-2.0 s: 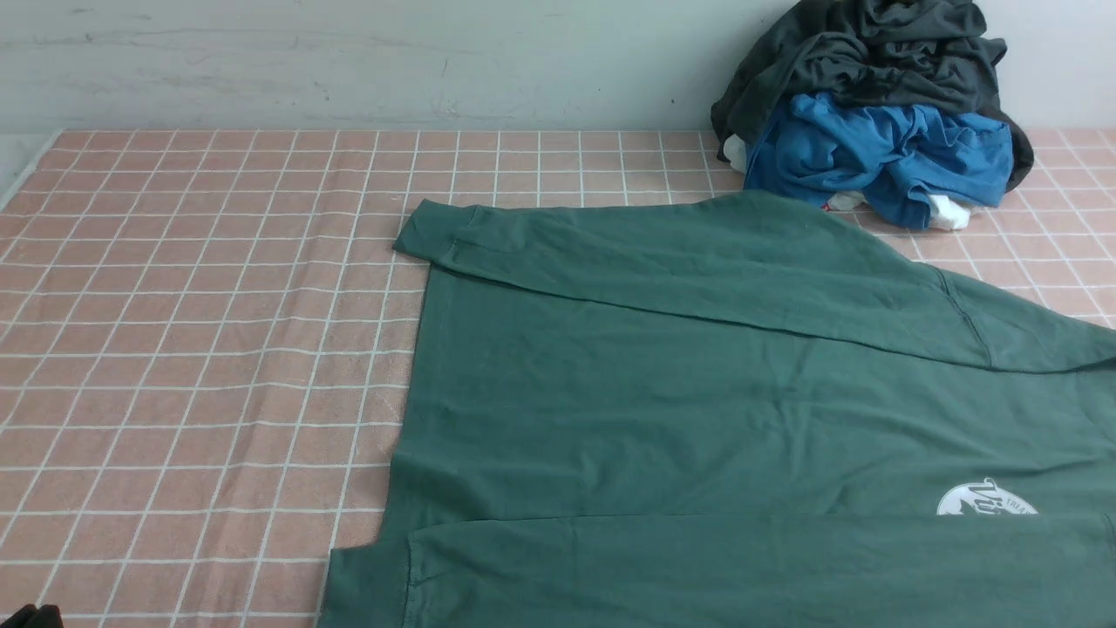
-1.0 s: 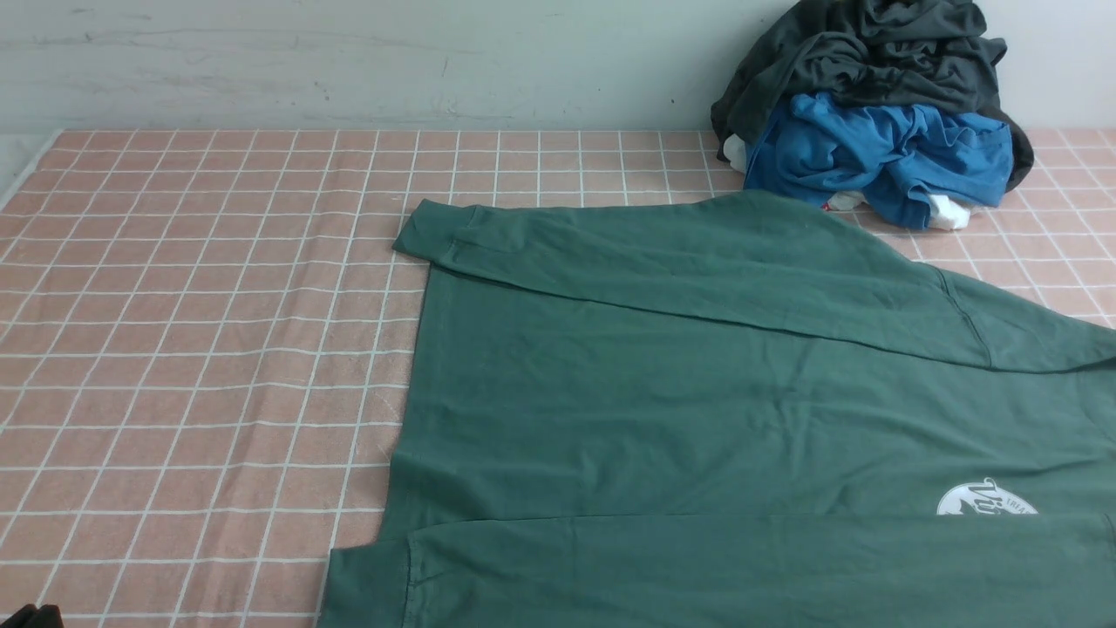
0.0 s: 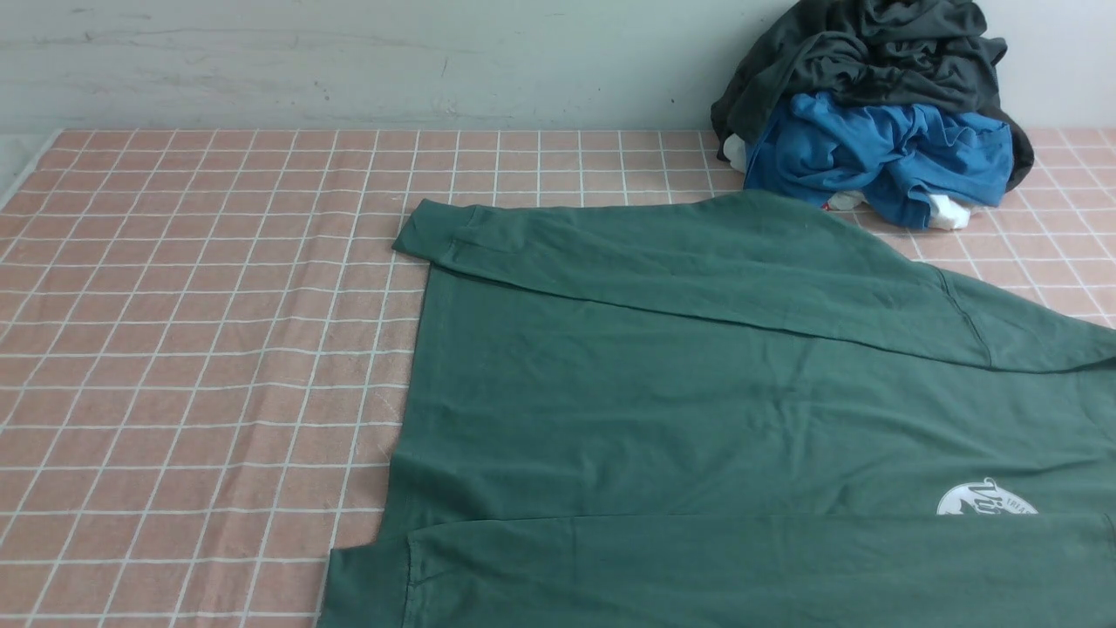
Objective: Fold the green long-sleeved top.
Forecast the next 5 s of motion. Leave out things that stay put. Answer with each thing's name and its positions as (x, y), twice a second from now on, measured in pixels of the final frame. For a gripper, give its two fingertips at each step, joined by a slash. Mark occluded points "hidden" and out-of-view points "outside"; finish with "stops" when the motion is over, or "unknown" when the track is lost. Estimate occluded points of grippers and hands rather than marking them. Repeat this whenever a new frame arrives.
robot's left gripper: outside (92, 415)/(92, 415) (314, 605)/(335, 610) (344, 561)/(366, 566) (391, 352)/(391, 352) (424, 293)/(434, 297) (389, 231)/(430, 235) (400, 199)/(402, 200) (386, 412)/(387, 412) (417, 417)/(418, 417) (417, 416)/(418, 417)
robot's right gripper: outside outside (1004, 545)/(1005, 545) (995, 543)/(995, 543) (994, 536)/(994, 535) (995, 529)/(995, 529) (1000, 515)/(1000, 515) (1002, 515)/(1003, 514) (1032, 492)/(1032, 492) (1029, 378)/(1048, 376) (955, 343)/(998, 341)

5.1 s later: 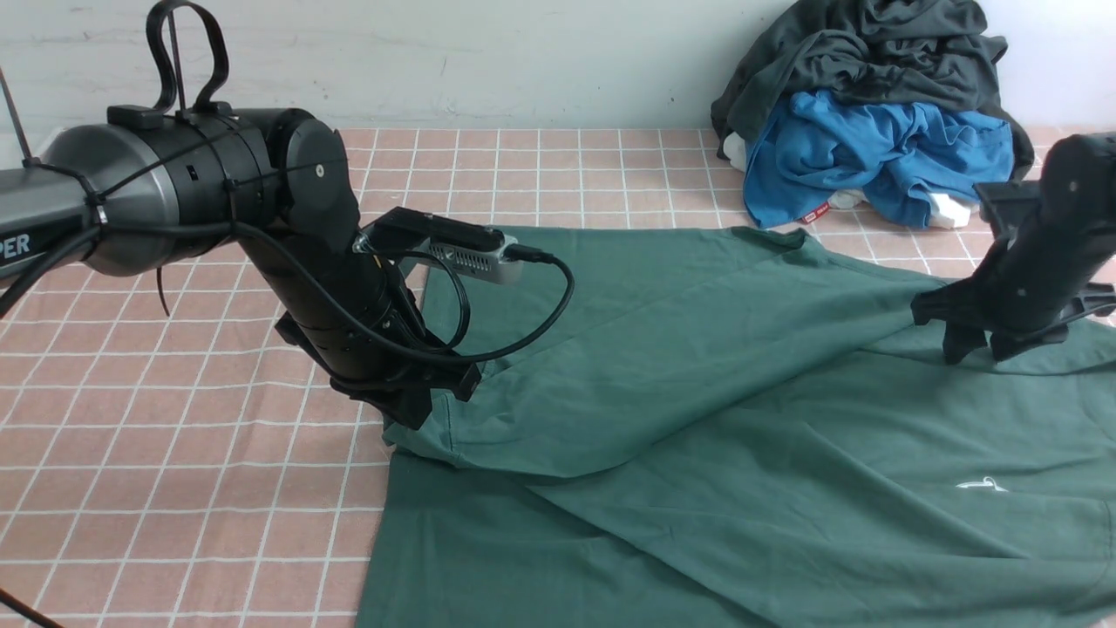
green long-sleeved top: (741, 436) (741, 436) (741, 436) (741, 436) (741, 436) (735, 439) (724, 444) (720, 447) (720, 447) (721, 446) (720, 427)
robot's left gripper: (417, 416)/(418, 417) (422, 400)/(424, 400) (409, 378)/(415, 381) (378, 388)/(431, 416) outside outside (295, 607)/(296, 609) (292, 606)/(292, 608) (300, 615)/(301, 617) (308, 617)/(309, 618) (328, 549)/(329, 551)
robot's right gripper: (953, 354)/(996, 352) (995, 342)/(998, 342) (1066, 317)/(1070, 316) (1066, 232)/(1101, 229) (855, 317)/(882, 301) (867, 291)/(895, 274) (986, 467)/(997, 452) outside outside outside outside

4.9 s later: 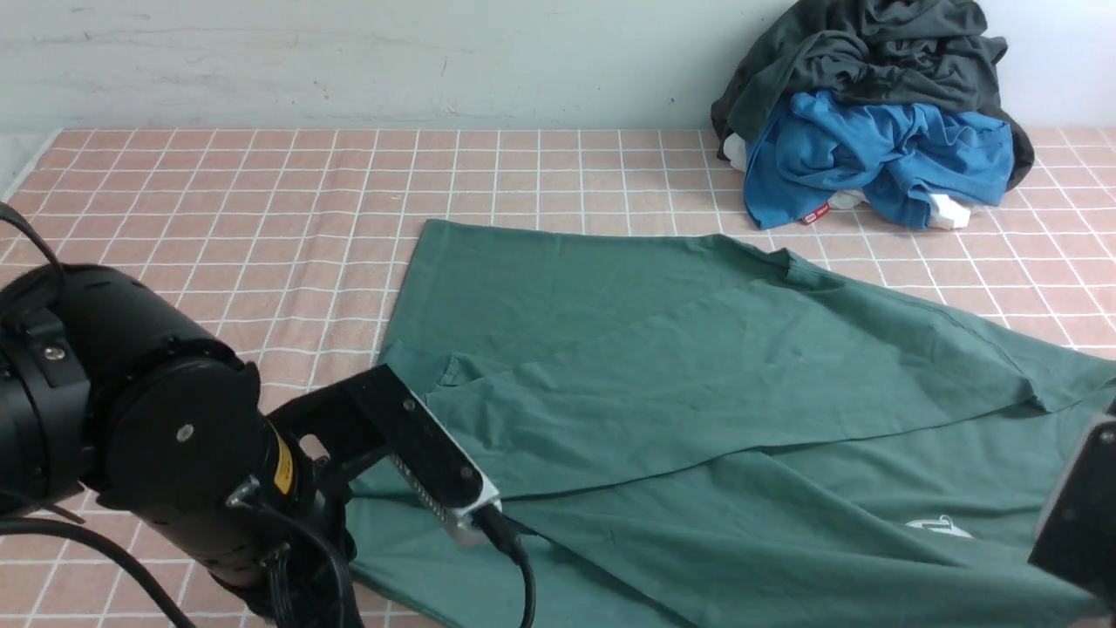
green long-sleeved top: (724, 443) (704, 365) (701, 312) (718, 333) (718, 333) (718, 333) (719, 333) (724, 333) (759, 325) (795, 318) (672, 328)
robot's left gripper: (318, 584)/(319, 586) (371, 255)/(373, 256) (410, 165)/(412, 166) (357, 191)/(395, 201) (437, 300)/(459, 304) (474, 272)/(492, 273) (393, 230)/(411, 231) (433, 211)/(441, 212) (264, 134)/(264, 134) (104, 470)/(104, 470) (136, 463)/(136, 463)
robot's right gripper: outside outside (1019, 274)/(1021, 272) (1013, 206)/(1032, 190) (1047, 341)/(1047, 341) (1037, 307)/(1037, 307) outside outside outside outside (532, 214)/(536, 213)

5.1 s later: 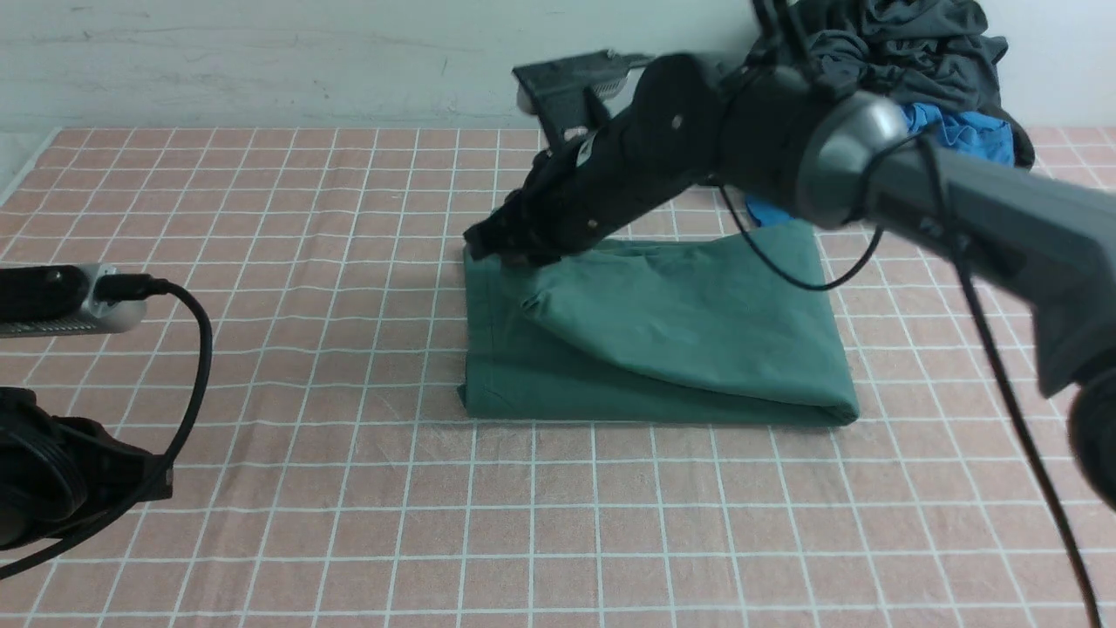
robot's left gripper: (138, 466)/(138, 466) (155, 443)/(155, 443) (218, 406)/(218, 406) (219, 415)/(219, 415) (219, 415)/(219, 415) (219, 414)/(219, 414) (219, 414)/(219, 414) (219, 414)/(219, 414) (125, 490)/(125, 490) (2, 569)/(2, 569) (7, 625)/(7, 625)
robot's right gripper: (511, 238)/(517, 236) (500, 246)/(530, 235) (486, 278)/(486, 278) (845, 201)/(845, 201) (916, 504)/(916, 504) (1000, 577)/(1000, 577) outside stops

